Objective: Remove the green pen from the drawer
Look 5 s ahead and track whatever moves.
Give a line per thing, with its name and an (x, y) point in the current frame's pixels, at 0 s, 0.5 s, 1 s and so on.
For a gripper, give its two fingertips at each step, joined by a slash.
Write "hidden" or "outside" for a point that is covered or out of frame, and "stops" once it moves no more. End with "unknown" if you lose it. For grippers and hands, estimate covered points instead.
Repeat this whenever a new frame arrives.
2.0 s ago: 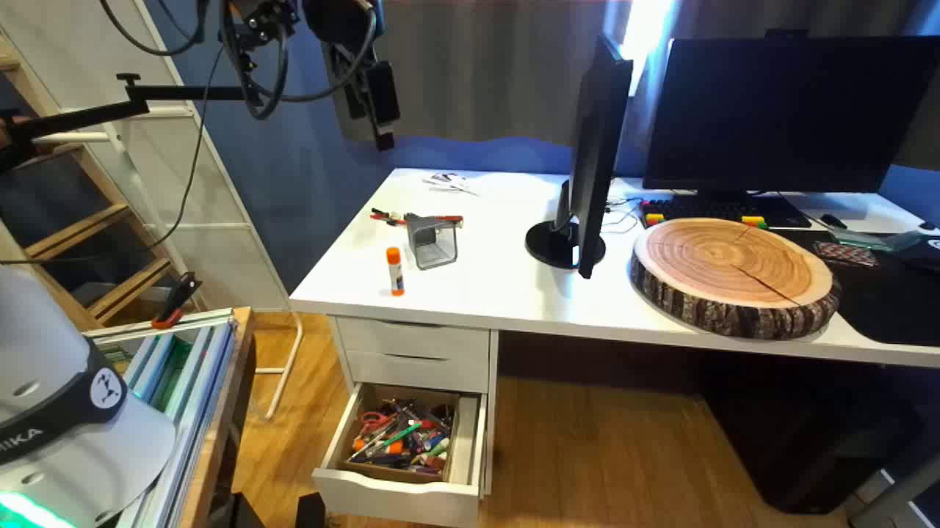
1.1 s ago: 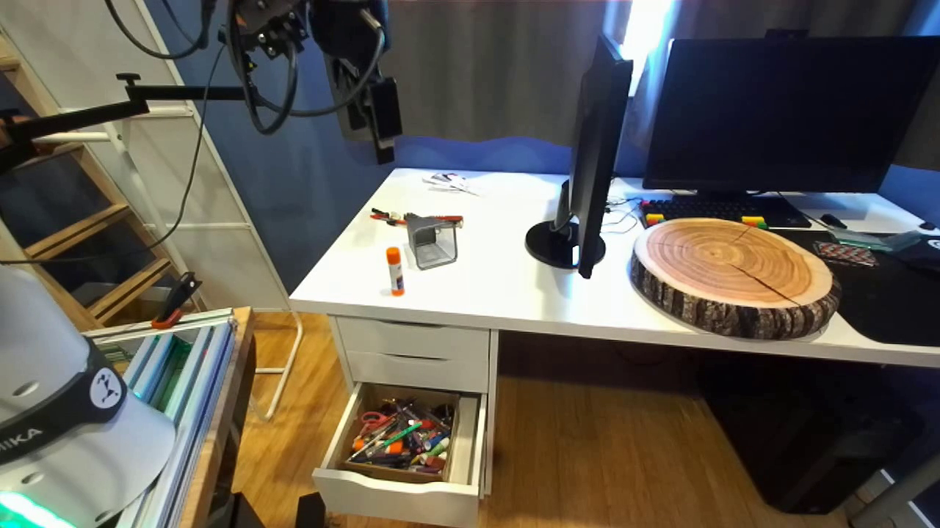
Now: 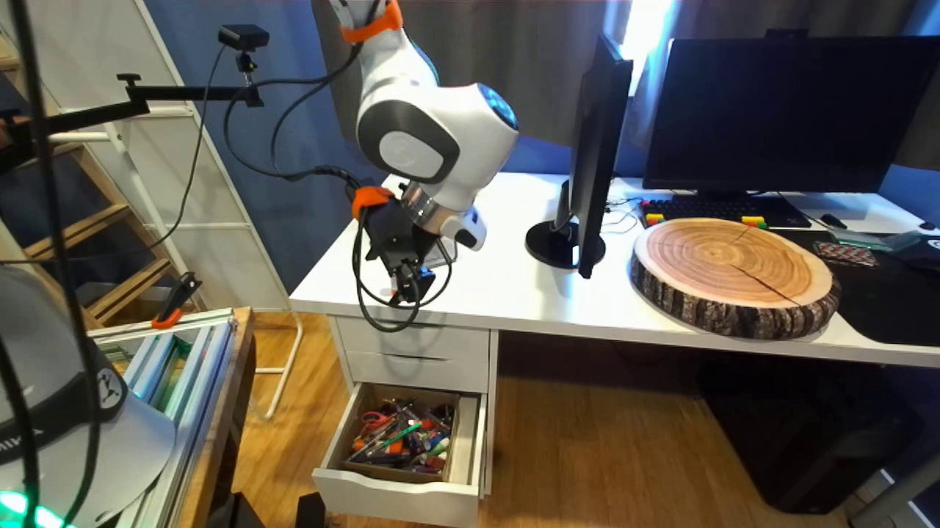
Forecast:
gripper: (394, 302)/(372, 262) (401, 318)/(380, 279) (395, 324)/(375, 284) (390, 353)/(366, 316) (397, 377)/(371, 344) (397, 388)/(370, 356) (398, 387)/(370, 355) (392, 398)/(370, 363) (392, 421)/(374, 385) (398, 432)/(382, 398) (405, 440)/(389, 407)

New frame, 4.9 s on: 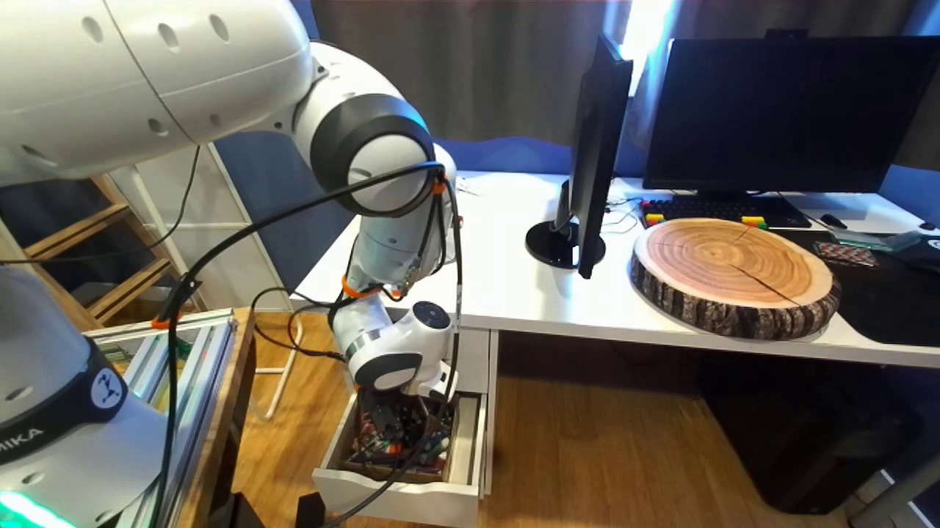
green pen: hidden hidden hidden hidden hidden hidden (385, 428) (380, 412) (372, 395) (378, 386) (389, 377)
gripper: (405, 439)/(388, 406) (405, 449)/(391, 421) (401, 446)/(396, 435) (402, 441)/(400, 437) (403, 442)/(401, 438) (405, 445)/(403, 441) (403, 427)/(401, 422) (400, 404)/(398, 400) (395, 377)/(393, 373) (393, 375)/(391, 371) (414, 365)/(410, 361)

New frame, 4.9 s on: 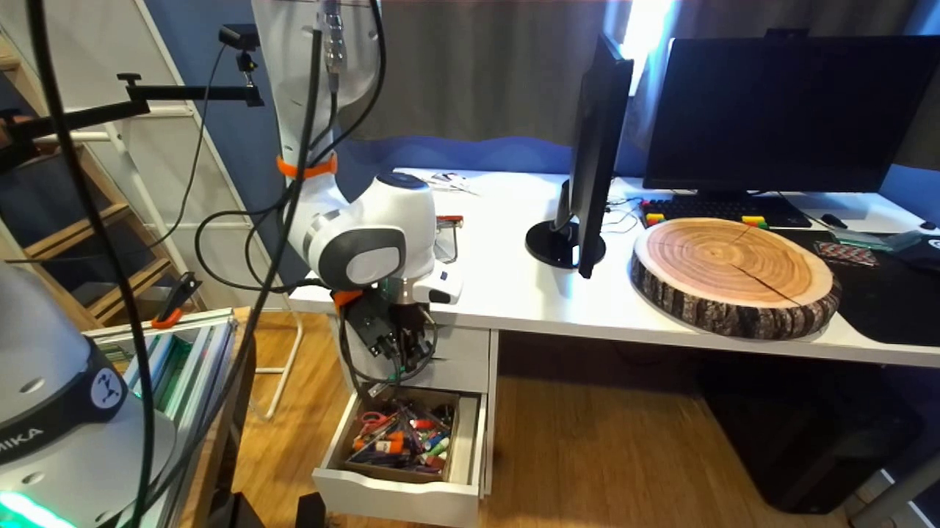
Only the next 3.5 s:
green pen: (388, 381) (401, 350) (410, 317) (425, 293) (442, 288) (451, 292) stops
gripper: (410, 368)/(407, 365) (427, 332)/(423, 329) (429, 302)/(425, 300) (441, 278)/(437, 276) (457, 280)/(453, 277) (460, 286)/(455, 282) (478, 277)/(454, 266) (451, 248)/(415, 235)

